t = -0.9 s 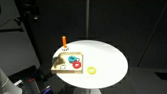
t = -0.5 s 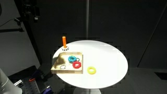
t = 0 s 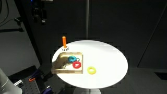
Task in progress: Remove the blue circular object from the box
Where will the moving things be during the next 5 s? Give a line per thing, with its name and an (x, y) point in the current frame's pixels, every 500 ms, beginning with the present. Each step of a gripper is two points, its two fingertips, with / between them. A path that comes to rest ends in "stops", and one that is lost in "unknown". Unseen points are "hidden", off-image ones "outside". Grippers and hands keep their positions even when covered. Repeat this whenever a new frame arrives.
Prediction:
gripper: (42, 26)/(36, 24) (57, 33)/(51, 31) (64, 44)/(60, 41) (64, 46)/(61, 43) (66, 49)/(63, 46) (69, 54)/(66, 51) (70, 60)/(67, 56) (71, 61)/(67, 57) (72, 58)/(68, 55) (72, 59)/(68, 55) (72, 59)/(70, 57)

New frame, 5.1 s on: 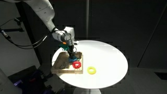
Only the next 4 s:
blue ring: (73, 59) (78, 58) (83, 57) (87, 62) (87, 69) stops
gripper: (72, 58)/(70, 57) (76, 56)/(74, 54) (82, 57)/(81, 55) (86, 62)/(85, 61) (88, 67)/(86, 65) (87, 66)/(84, 62) (80, 57)/(77, 54) (72, 49)/(68, 46) (65, 39)/(61, 37)

